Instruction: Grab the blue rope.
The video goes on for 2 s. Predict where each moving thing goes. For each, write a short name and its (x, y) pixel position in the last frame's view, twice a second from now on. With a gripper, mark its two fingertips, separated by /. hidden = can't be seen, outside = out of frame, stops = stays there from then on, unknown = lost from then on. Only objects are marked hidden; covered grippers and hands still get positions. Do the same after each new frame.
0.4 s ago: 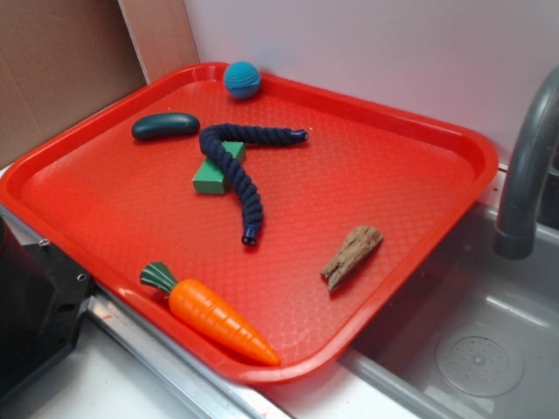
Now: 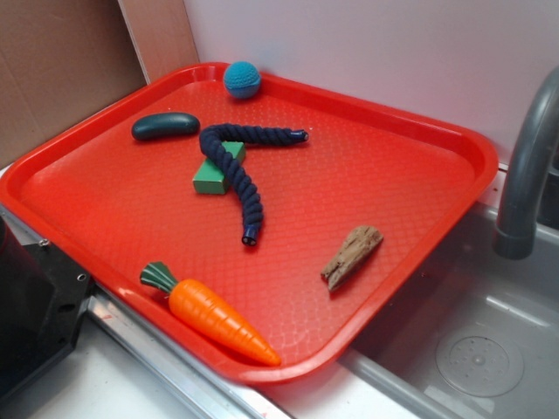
dark blue twisted rope: (236, 171) (236, 171) (236, 171) (233, 165) (230, 159)
robot's right gripper: outside (121, 94)/(178, 98) (214, 164)/(283, 165) (222, 207)/(291, 210) (221, 201)/(266, 201)

